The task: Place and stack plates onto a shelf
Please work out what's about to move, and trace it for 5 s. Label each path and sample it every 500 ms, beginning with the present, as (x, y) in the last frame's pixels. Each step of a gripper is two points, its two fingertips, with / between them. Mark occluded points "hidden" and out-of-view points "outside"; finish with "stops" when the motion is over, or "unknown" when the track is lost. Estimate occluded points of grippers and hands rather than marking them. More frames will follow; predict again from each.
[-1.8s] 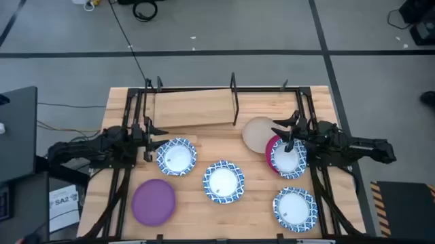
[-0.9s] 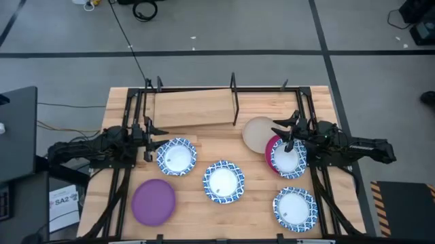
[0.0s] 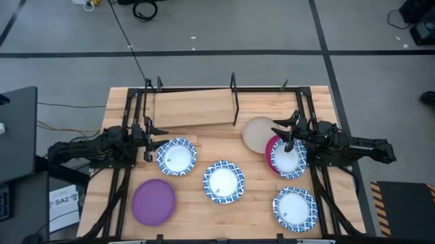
robot's right gripper: (271, 127)/(273, 121) (272, 126)/(273, 120) (273, 125)/(274, 119) (272, 132)/(273, 124) (269, 142)/(269, 135) (266, 148)/(265, 141) (274, 146)/(273, 138) (280, 146)/(278, 139) (283, 149)/(280, 142) (283, 148)/(281, 144) (285, 146)/(284, 146)

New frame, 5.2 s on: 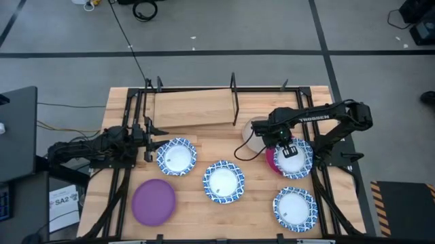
blue patterned paper plate: (293, 158) (267, 148) (234, 130) (212, 109) (208, 96) (212, 100) stops
robot's right gripper: (284, 144)/(284, 144) (266, 131)/(266, 131) (234, 113)/(234, 113) (215, 89)/(215, 89) (216, 82)/(216, 82) (220, 85)/(220, 85) (221, 91)/(221, 90) stops

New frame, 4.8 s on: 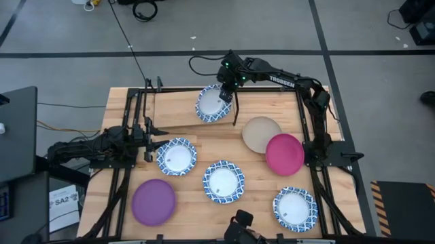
robot's left gripper: (170, 134)/(170, 141) (170, 134)/(170, 141) (170, 134)/(170, 141) (170, 134)/(170, 141) (168, 134)/(167, 142) (168, 144)/(166, 152) (164, 170)/(162, 176) (151, 176)/(151, 182) stops
robot's right gripper: (221, 91)/(221, 90) (220, 89)/(222, 86) (218, 87)/(220, 84) (218, 88)/(220, 84) (212, 100)/(213, 96) (221, 118)/(221, 113) (238, 136)/(237, 131) (246, 145)/(246, 140) (245, 148)/(244, 144) stops

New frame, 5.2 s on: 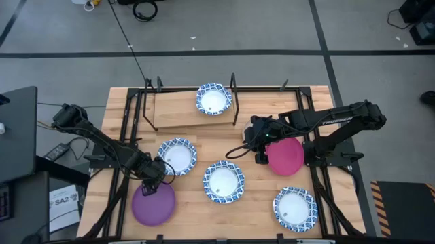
purple plate: (154, 203) (154, 203) (154, 204) (161, 205) (168, 206) (177, 174) (186, 133) (180, 104) (178, 103) (175, 100) (175, 100)
robot's left gripper: (152, 176)/(153, 182) (152, 178)/(153, 181) (150, 182)/(150, 183) (157, 183)/(157, 184) (166, 182)/(166, 183) (181, 158)/(181, 158) (180, 111)/(180, 111) (168, 88)/(168, 88) (166, 89)/(167, 89) (163, 87)/(163, 88) (163, 87)/(163, 88)

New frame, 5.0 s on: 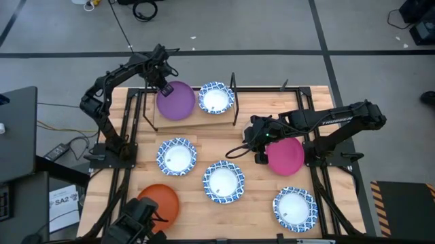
robot's left gripper: (163, 87)/(163, 88) (162, 87)/(164, 88) (162, 86)/(165, 89) (174, 93)/(176, 96) (184, 101)/(185, 104) (186, 105)/(186, 105) (186, 113)/(186, 113) (186, 118)/(186, 118) (183, 114)/(183, 114) (184, 119)/(184, 119) (186, 127)/(186, 127)
robot's right gripper: (243, 148)/(243, 143) (243, 148)/(243, 143) (243, 148)/(243, 143) (243, 148)/(243, 143) (243, 148)/(243, 143) (243, 148)/(243, 143) (243, 148)/(243, 143) (243, 148)/(243, 143) (243, 148)/(243, 143) (248, 148)/(247, 143) (263, 137)/(263, 133)

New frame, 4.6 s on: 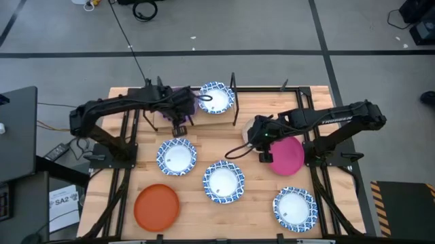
pink plate: (285, 155) (285, 155) (285, 155) (285, 155) (285, 155) (284, 155) (283, 155) (281, 156) (273, 152) (254, 140) (237, 130)
robot's left gripper: (185, 121)/(185, 121) (187, 127)/(187, 127) (187, 127)/(187, 127) (187, 127)/(187, 127) (187, 127)/(187, 127) (187, 127)/(187, 127) (187, 127)/(187, 127) (188, 127)/(189, 127) (192, 125)/(192, 126) (202, 118)/(203, 123) (209, 113)/(212, 118)
robot's right gripper: (251, 147)/(251, 142) (266, 135)/(266, 131) (270, 131)/(270, 127) (278, 136)/(277, 132) (278, 136)/(277, 132) (278, 137)/(278, 133) (278, 138)/(278, 134) (279, 137)/(279, 136) (277, 133)/(277, 133) (264, 122)/(264, 122) (253, 117)/(253, 117)

